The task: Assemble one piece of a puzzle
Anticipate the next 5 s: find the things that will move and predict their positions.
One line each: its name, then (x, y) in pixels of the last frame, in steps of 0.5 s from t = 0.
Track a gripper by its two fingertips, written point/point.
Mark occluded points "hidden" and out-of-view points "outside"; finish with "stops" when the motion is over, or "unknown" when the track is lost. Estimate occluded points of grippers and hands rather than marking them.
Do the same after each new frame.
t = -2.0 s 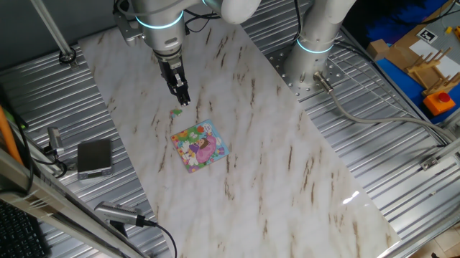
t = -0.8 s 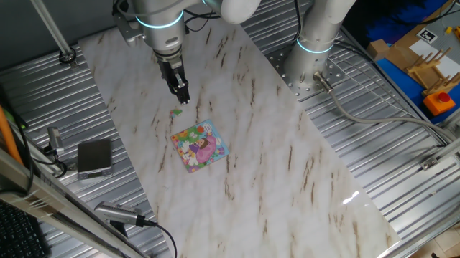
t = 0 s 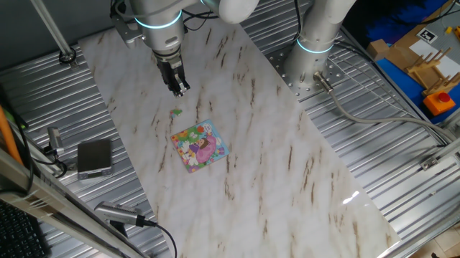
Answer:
gripper: (179, 97)/(176, 94) (177, 95)/(177, 95) (178, 95)/(178, 95) (178, 95)/(178, 95) (178, 96)/(178, 96) (178, 95)/(178, 95) (178, 95)/(178, 95) (178, 95)/(178, 95) (178, 95)/(178, 95) (175, 94)/(175, 94) (168, 95)/(168, 95)

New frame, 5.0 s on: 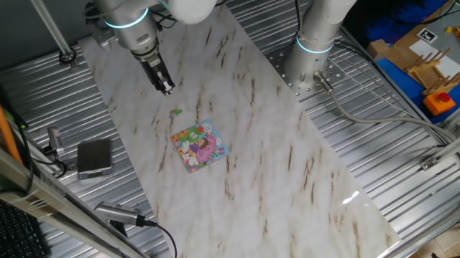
gripper: (168, 95)/(168, 95) (168, 98)/(168, 98) (169, 101)/(169, 101) (169, 101)/(169, 101) (169, 101)/(169, 101) (169, 99)/(169, 99) (168, 100)/(168, 100) (169, 104)/(166, 100) (170, 108)/(166, 100) (172, 110)/(168, 102) (173, 111)/(169, 103)

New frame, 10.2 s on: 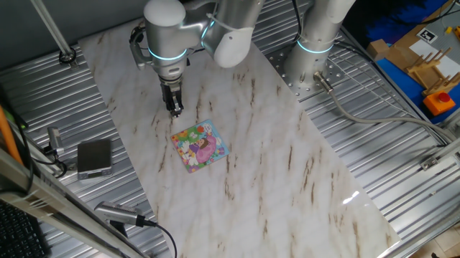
small green puzzle piece: (176, 114) (176, 114) (176, 115) (177, 113) (178, 113) (179, 115) (178, 120) (178, 124) stops
gripper: (175, 118)/(172, 112) (174, 117)/(172, 112) (174, 117)/(172, 112) (174, 117)/(171, 111) (175, 118)/(173, 113) (177, 118)/(174, 113) (176, 125)/(173, 119) (175, 128)/(173, 123) stops

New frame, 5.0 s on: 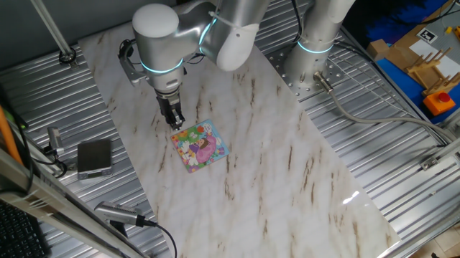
small green puzzle piece: (177, 127) (178, 127) (178, 131) (178, 135) (178, 137) (178, 139) stops
gripper: (175, 130)/(172, 124) (175, 129)/(172, 124) (176, 131)/(172, 126) (175, 139)/(172, 133) (175, 142)/(172, 136) (176, 142)/(173, 137) (175, 141)/(174, 139) (175, 141)/(175, 141) (172, 142)/(172, 142) (168, 146)/(168, 146) (164, 149)/(164, 149)

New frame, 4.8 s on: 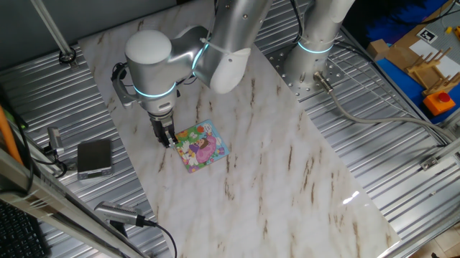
gripper: (167, 147)/(167, 147) (163, 150)/(163, 150) (163, 150)/(163, 150) (164, 151)/(164, 151) (168, 150)/(168, 150) (170, 150)/(170, 150) (173, 149)/(173, 149) (176, 147)/(176, 147) (176, 147)/(176, 147) (180, 146)/(180, 146) (181, 147)/(181, 147)

